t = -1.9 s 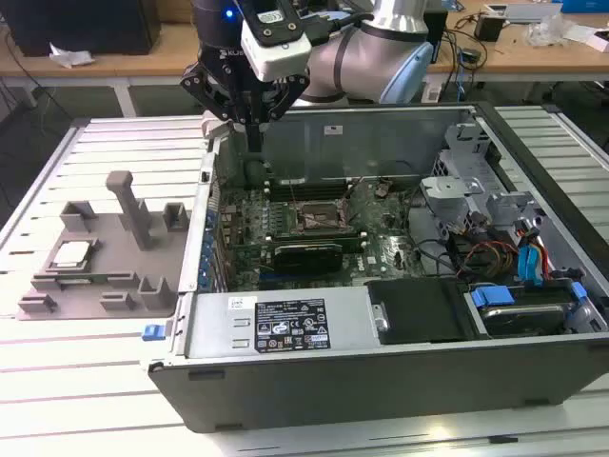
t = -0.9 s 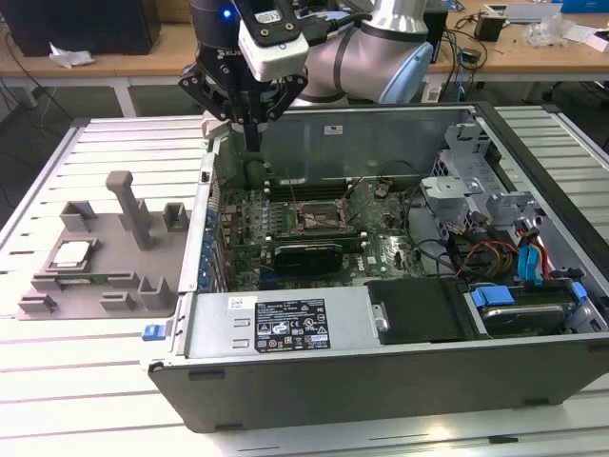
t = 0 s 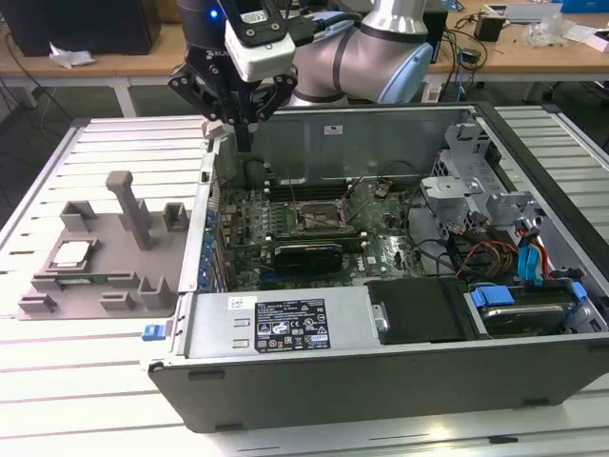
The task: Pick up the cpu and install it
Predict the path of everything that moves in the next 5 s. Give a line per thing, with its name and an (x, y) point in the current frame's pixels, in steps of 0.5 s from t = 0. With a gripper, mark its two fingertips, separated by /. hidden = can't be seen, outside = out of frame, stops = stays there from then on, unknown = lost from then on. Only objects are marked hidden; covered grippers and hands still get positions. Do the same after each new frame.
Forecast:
gripper: (248, 149)/(247, 149) (238, 149)/(238, 149) (228, 149)/(228, 149) (220, 149)/(220, 149) (213, 149)/(213, 149) (209, 149)/(209, 149) (204, 149)/(204, 149) (196, 149)/(195, 149) (192, 150)/(191, 150) (188, 150)/(187, 150) (180, 150)/(180, 150)

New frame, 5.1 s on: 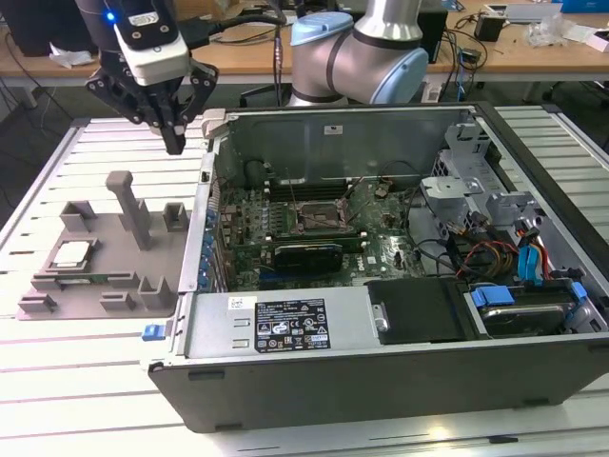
gripper: (179, 150)/(178, 150) (168, 151)/(168, 151) (160, 151)/(159, 151) (150, 152)/(150, 152) (137, 153)/(137, 153) (127, 154)/(127, 154) (118, 154)/(118, 154) (111, 155)/(110, 155) (105, 155)/(104, 155) (95, 156)/(95, 156) (88, 156)/(88, 156)

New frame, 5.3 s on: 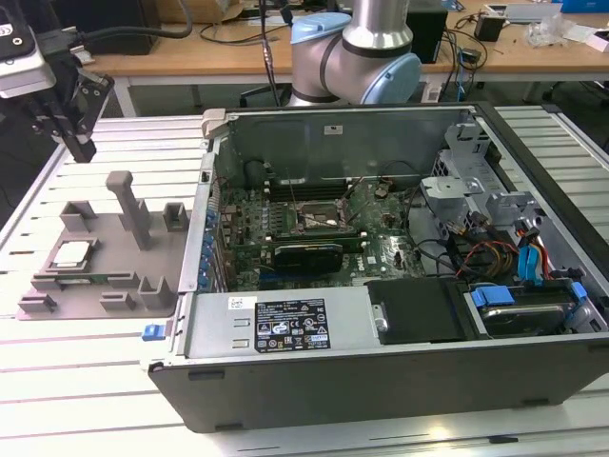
gripper: (86, 156)/(85, 156) (81, 156)/(80, 156) (78, 157)/(77, 157) (74, 160)/(74, 160) (67, 167)/(67, 167) (66, 171)/(65, 171) (65, 173)/(64, 173) (63, 174)/(63, 174) (62, 175)/(61, 175) (59, 176)/(59, 176) (56, 177)/(56, 177)

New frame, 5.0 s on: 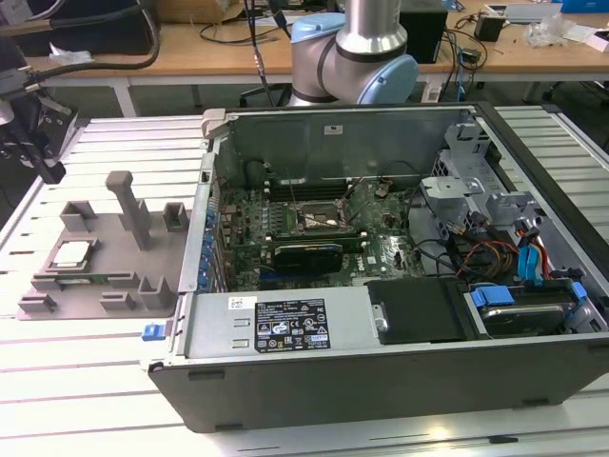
gripper: (56, 177)/(56, 177) (55, 184)/(54, 184) (54, 190)/(53, 190) (58, 194)/(57, 194) (62, 196)/(62, 196) (62, 196)/(62, 196) (63, 196)/(62, 196) (63, 196)/(62, 196) (63, 196)/(62, 196) (61, 200)/(61, 200) (61, 207)/(60, 207)

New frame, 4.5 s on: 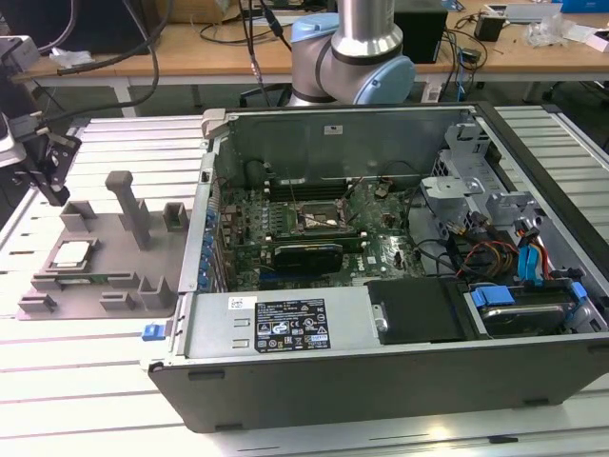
gripper: (61, 200)/(61, 200) (61, 207)/(60, 207) (57, 213)/(57, 213) (57, 218)/(57, 218) (57, 222)/(57, 222) (57, 226)/(57, 226) (57, 230)/(56, 230) (60, 236)/(59, 236) (64, 240)/(63, 240) (65, 245)/(65, 245) (68, 248)/(68, 248)

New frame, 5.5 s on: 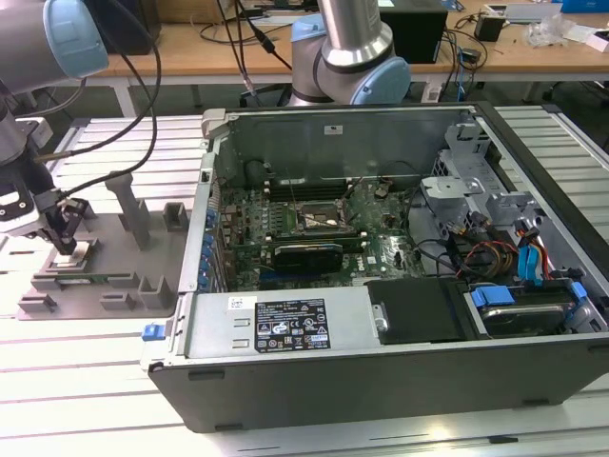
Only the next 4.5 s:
gripper: (69, 249)/(68, 249) (74, 249)/(63, 249) (83, 247)/(53, 248) (86, 246)/(49, 248) (89, 247)/(51, 249) (92, 249)/(55, 250) stops

